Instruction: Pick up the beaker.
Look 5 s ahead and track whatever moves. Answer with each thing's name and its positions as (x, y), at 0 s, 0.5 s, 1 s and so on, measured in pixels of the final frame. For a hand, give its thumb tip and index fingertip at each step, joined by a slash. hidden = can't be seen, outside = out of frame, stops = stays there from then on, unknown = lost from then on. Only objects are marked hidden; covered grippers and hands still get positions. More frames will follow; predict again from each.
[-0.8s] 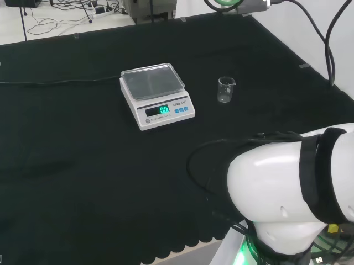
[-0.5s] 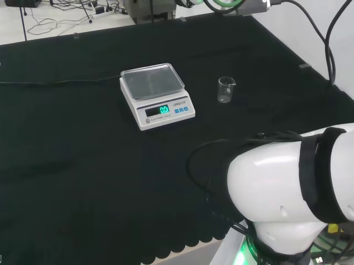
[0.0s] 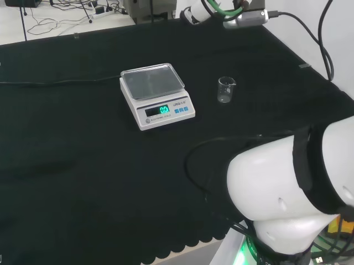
five-fingered robot hand: (184, 18)/(194, 1) (200, 31)/(204, 4) (206, 44)/(210, 18) (214, 55)/(219, 31) (219, 59)/(225, 38) (213, 68)/(217, 49) (211, 76)/(217, 57) (212, 83)/(218, 64) (213, 90)/(220, 70) (216, 94)/(221, 75) (220, 96)/(220, 79)

